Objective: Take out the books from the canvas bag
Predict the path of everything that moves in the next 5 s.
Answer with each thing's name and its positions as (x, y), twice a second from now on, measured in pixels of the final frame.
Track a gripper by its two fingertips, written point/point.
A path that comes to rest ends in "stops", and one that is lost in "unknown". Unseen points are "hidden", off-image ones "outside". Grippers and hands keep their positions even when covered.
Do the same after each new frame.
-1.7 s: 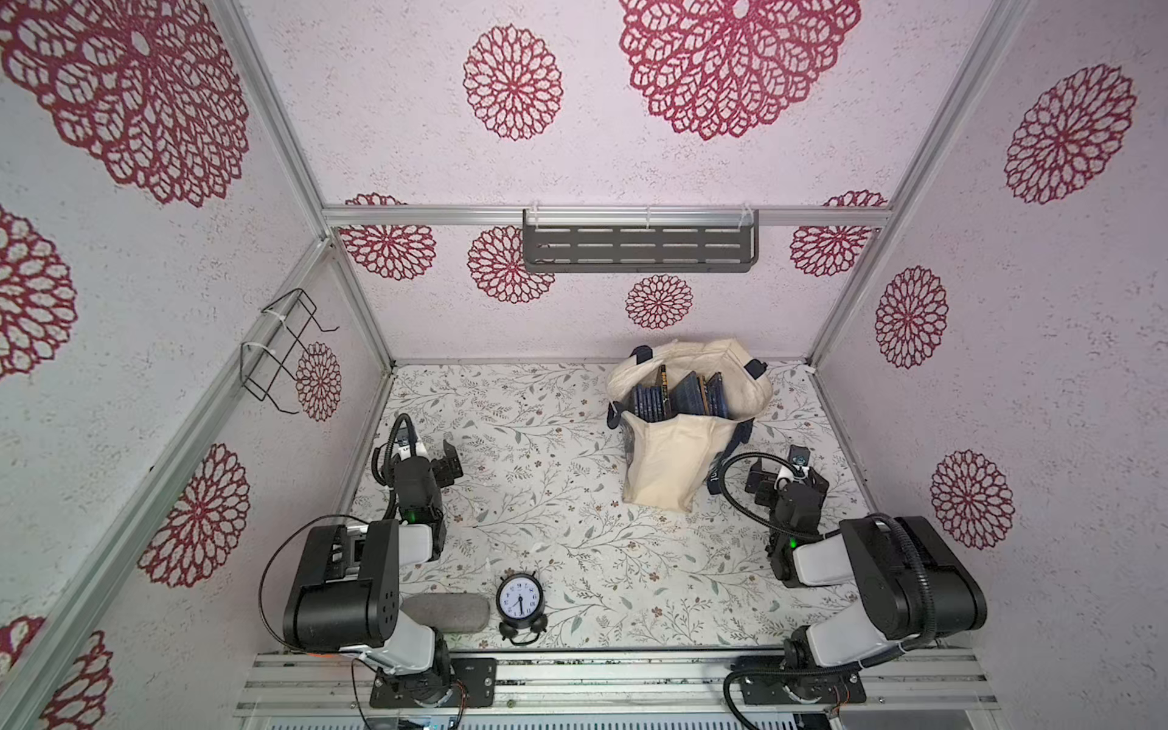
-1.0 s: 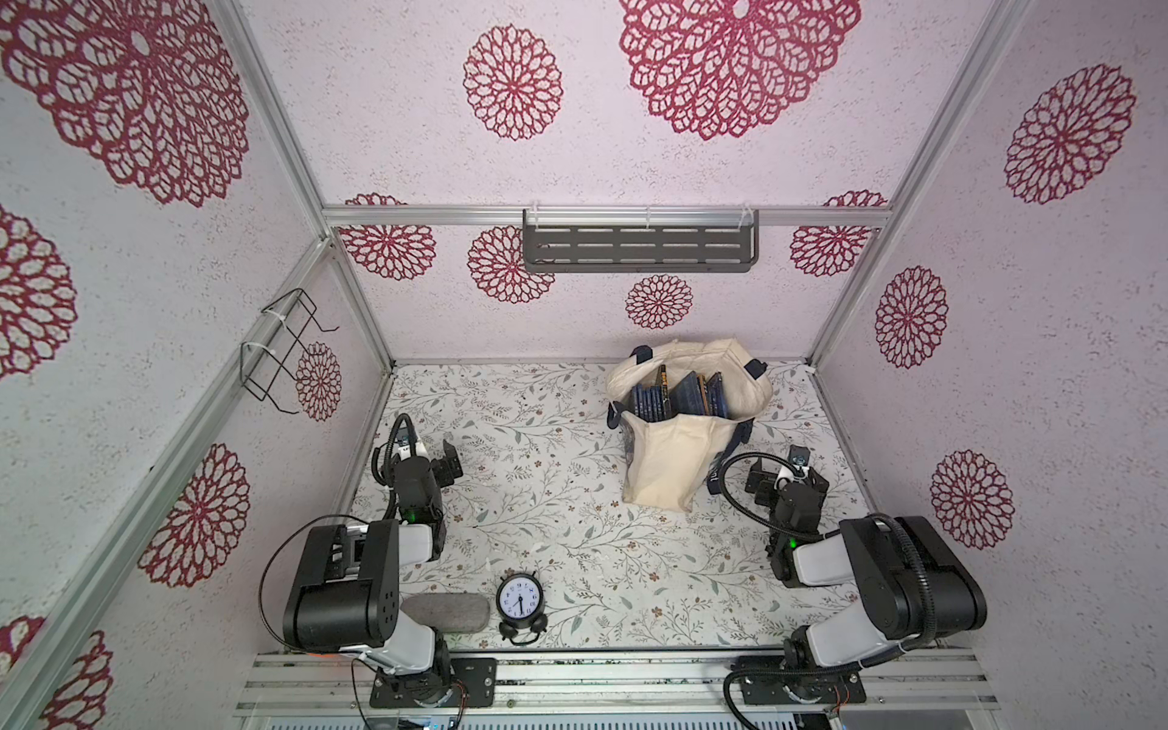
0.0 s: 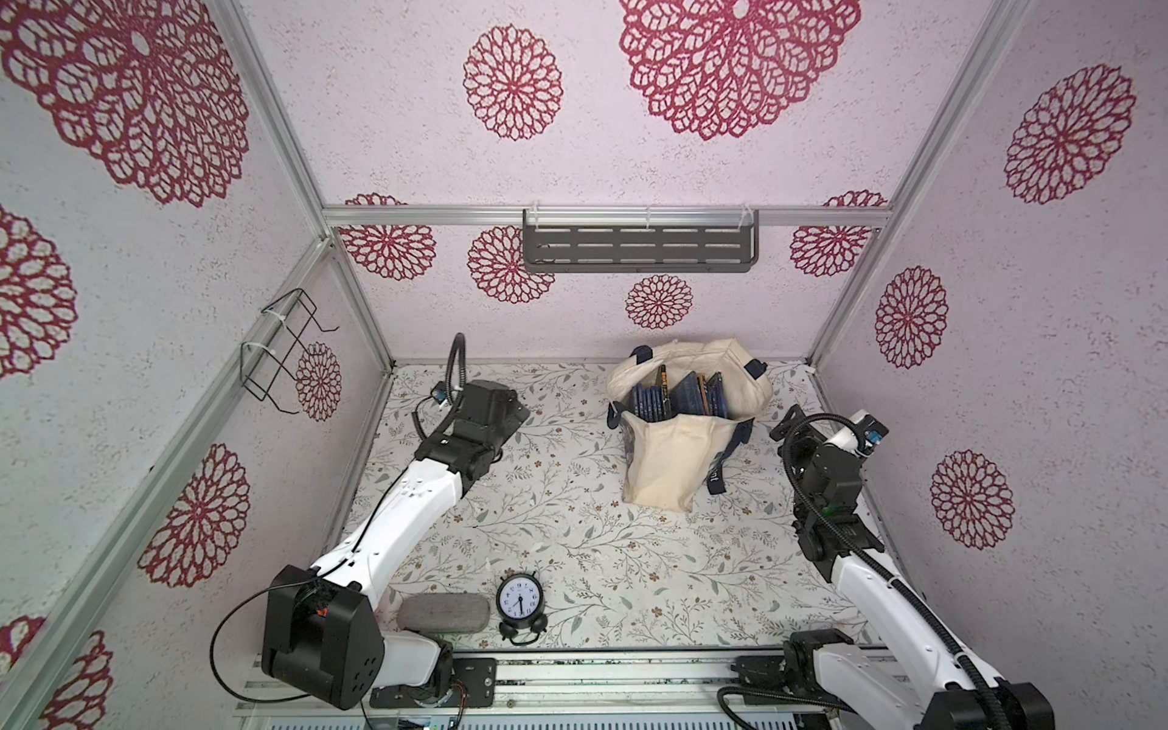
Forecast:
cream canvas bag: (684, 420) (684, 420) (684, 420) (684, 420) (684, 420) (656, 423) (620, 427) (611, 425) (611, 425) (611, 425) (597, 409)
blue book: (712, 405) (712, 405) hidden hidden hidden hidden (626, 409) (617, 409) (617, 409) (617, 409) (605, 394)
blue book: (690, 403) hidden hidden hidden hidden hidden (610, 409) (602, 409) (602, 409) (602, 409) (592, 393)
robot's left gripper: (478, 439)/(508, 403) (585, 428)/(619, 386) (641, 450)/(672, 409) (644, 449)/(670, 406) (651, 448)/(676, 410) (641, 443)/(643, 441) (550, 441)/(554, 440) (539, 439)/(543, 439) (543, 437)/(547, 438) (543, 436)/(547, 437) (536, 406)/(540, 407)
robot's right gripper: (795, 407)/(833, 438) (786, 390)/(828, 420) (769, 395)/(813, 421) (757, 395)/(803, 418) (756, 396)/(802, 418) (754, 397)/(800, 418) (731, 388)/(777, 406) (671, 351)/(717, 350) (646, 355)/(687, 342) (663, 361)/(669, 358) (636, 353)/(638, 353)

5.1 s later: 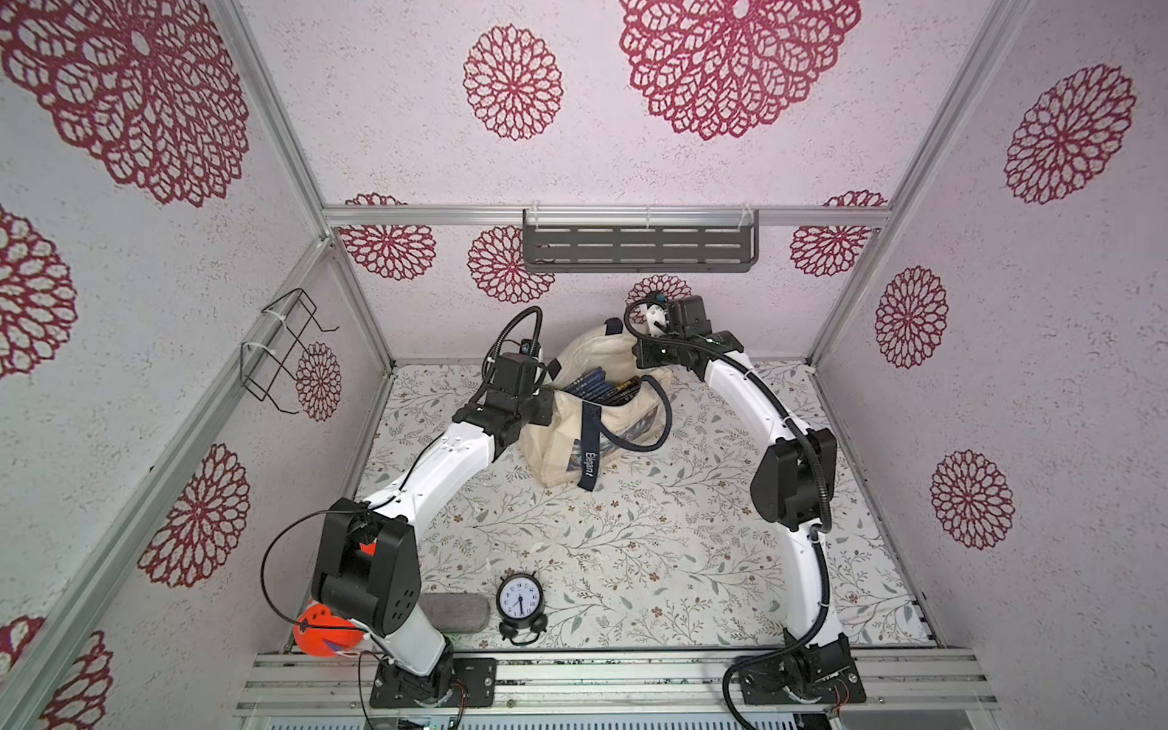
cream canvas bag: (593, 405) (608, 430) (615, 445) stops
blue book: (602, 391) (609, 409) (614, 421) stops
blue book: (589, 389) (609, 417) (621, 436) (622, 437) (623, 435) (624, 436) (624, 436) hidden hidden hidden hidden
robot's left gripper: (534, 393)/(538, 393) (540, 404)/(543, 405) (569, 450)/(572, 452) (569, 443)/(572, 444) (574, 447)/(577, 448) (574, 457)/(577, 459) stops
robot's right gripper: (632, 348)/(634, 348) (648, 386)/(649, 386) (673, 425)/(674, 425) (670, 420)/(672, 420) (687, 424)/(707, 434) (646, 443)/(661, 450) (615, 435)/(626, 442) (602, 424)/(612, 432) (600, 418)/(607, 423) (600, 413)/(607, 418) (594, 406)/(602, 412)

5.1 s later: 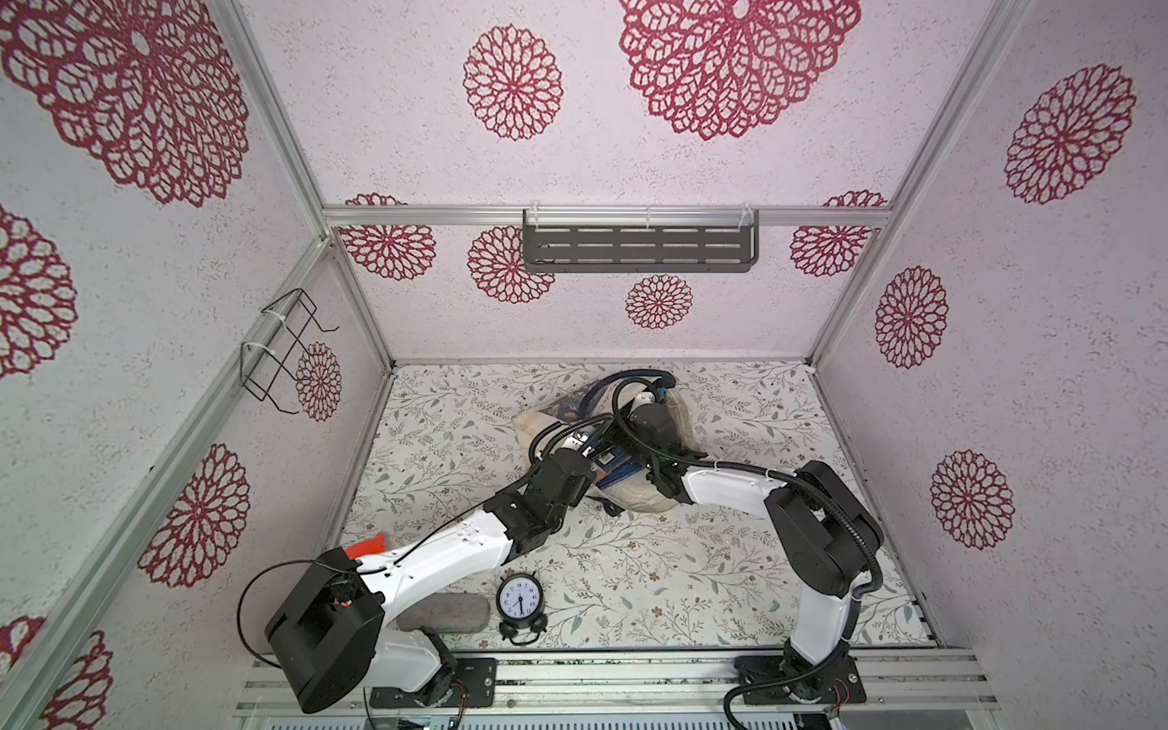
blue book: (615, 429) (613, 429) (616, 433) (638, 434) (719, 419) (780, 438) (783, 440) (772, 438) (761, 436) (761, 441) (761, 446)
robot's right gripper: (592, 406)/(599, 412) (592, 407)/(594, 409) (609, 418)/(612, 419) (643, 440)/(646, 439) (736, 430)/(739, 430) (786, 452)/(789, 454) (778, 455)/(780, 458) (775, 457)/(776, 461) (772, 437)/(774, 441) (763, 443)/(770, 461) (770, 444)/(780, 471)

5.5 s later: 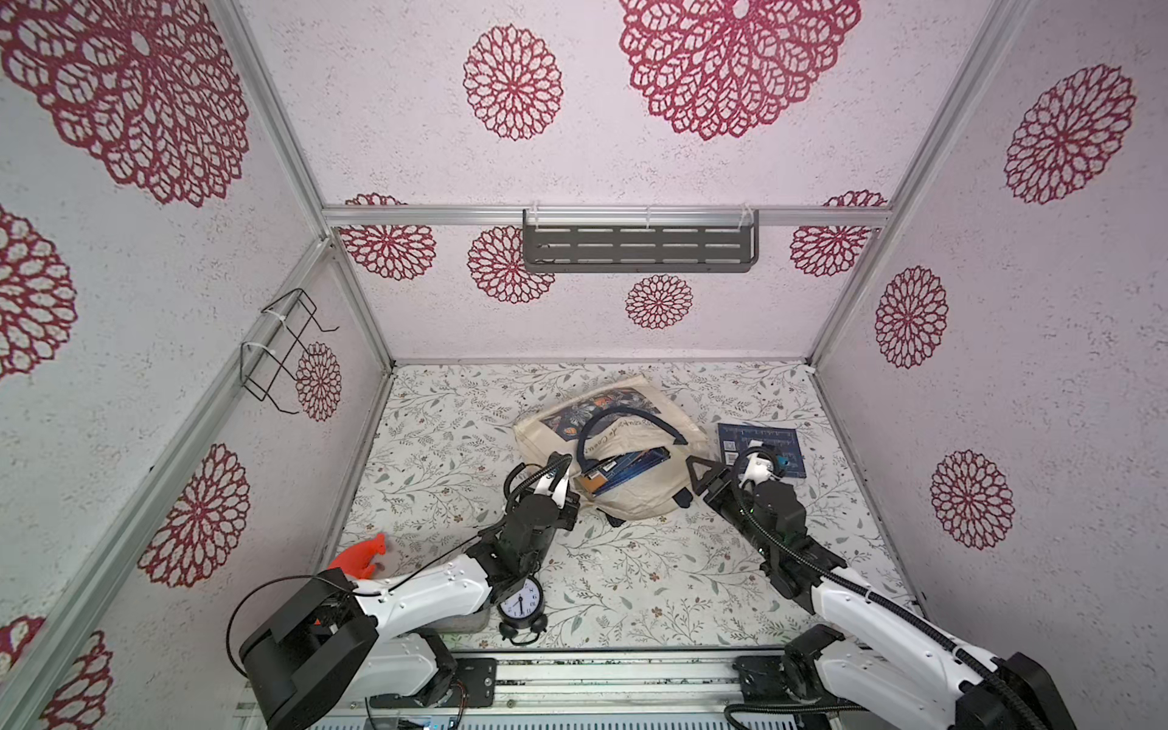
robot's right gripper: (689, 459)/(705, 473) (623, 471)/(640, 480) (600, 451)/(614, 460) (598, 440)/(612, 449) (623, 452)/(643, 461) (608, 480)/(629, 487) (596, 477)/(616, 486) (593, 445)/(609, 455) (593, 436)/(604, 443) stops

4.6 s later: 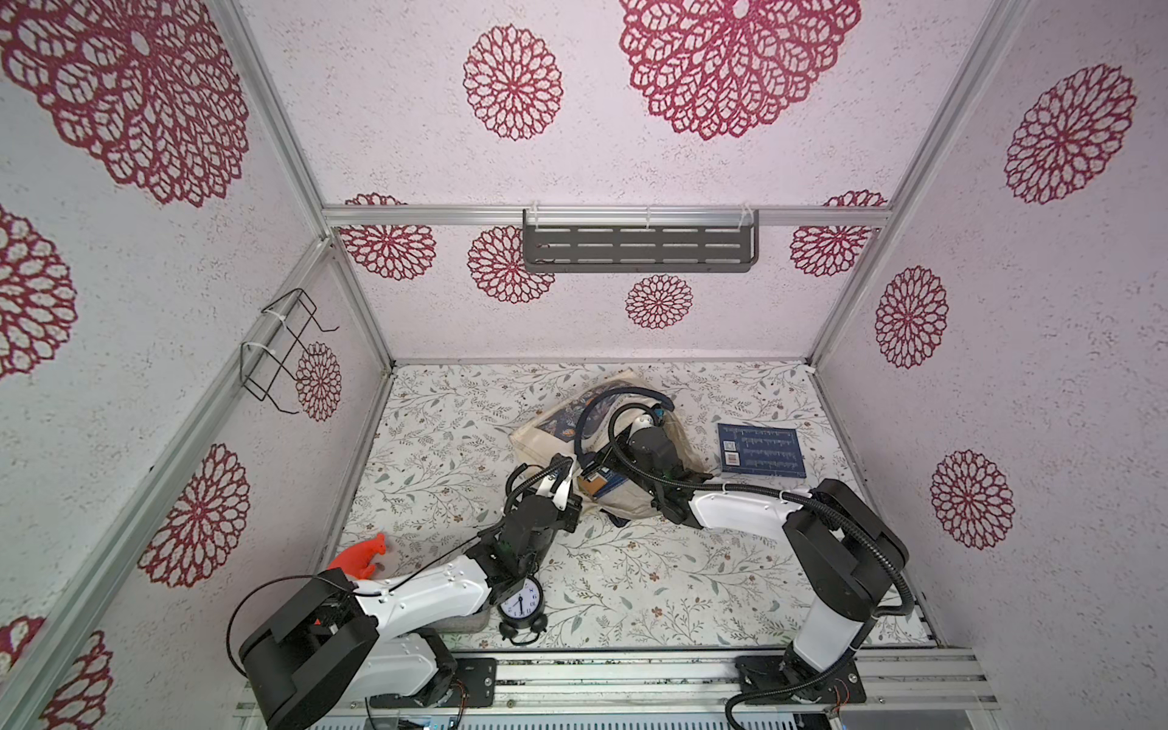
blue book: (611, 451) (611, 451) (610, 449) (613, 450) (616, 450) (641, 456) (765, 411) (783, 438) (773, 444) (763, 451) (763, 451)
robot's right gripper: (591, 432)/(604, 439) (593, 434)/(606, 441) (590, 429)/(601, 435) (583, 419)/(586, 421) (609, 434)/(612, 435) (651, 458)/(655, 458) (758, 429)/(762, 430) (789, 442)/(790, 446) (779, 456)/(780, 460) (772, 457)/(772, 460) (765, 454)/(767, 471)

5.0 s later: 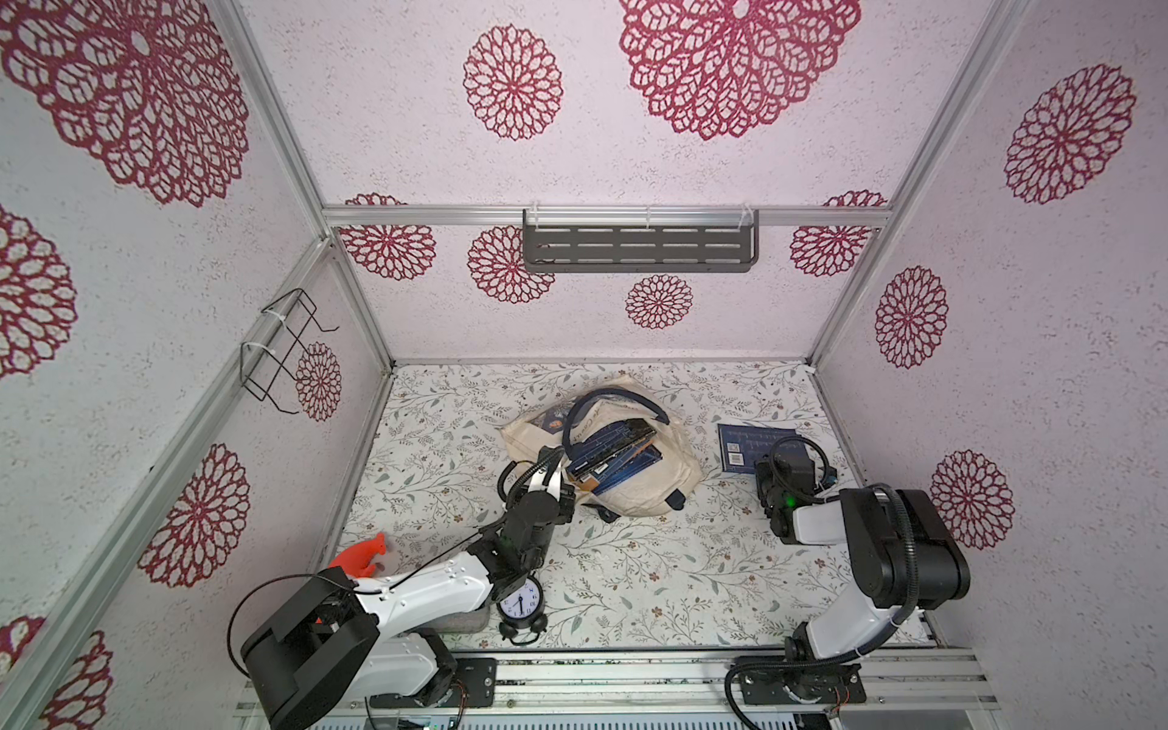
robot's right gripper: (765, 454)/(767, 471) (759, 451)/(764, 474) (758, 447)/(767, 477) (752, 430)/(768, 464) (662, 451)/(684, 465) (598, 472)/(622, 479) (578, 450)/(599, 458) (582, 440)/(596, 446) (581, 433)/(593, 438) (579, 425)/(590, 431) (576, 420)/(586, 427)

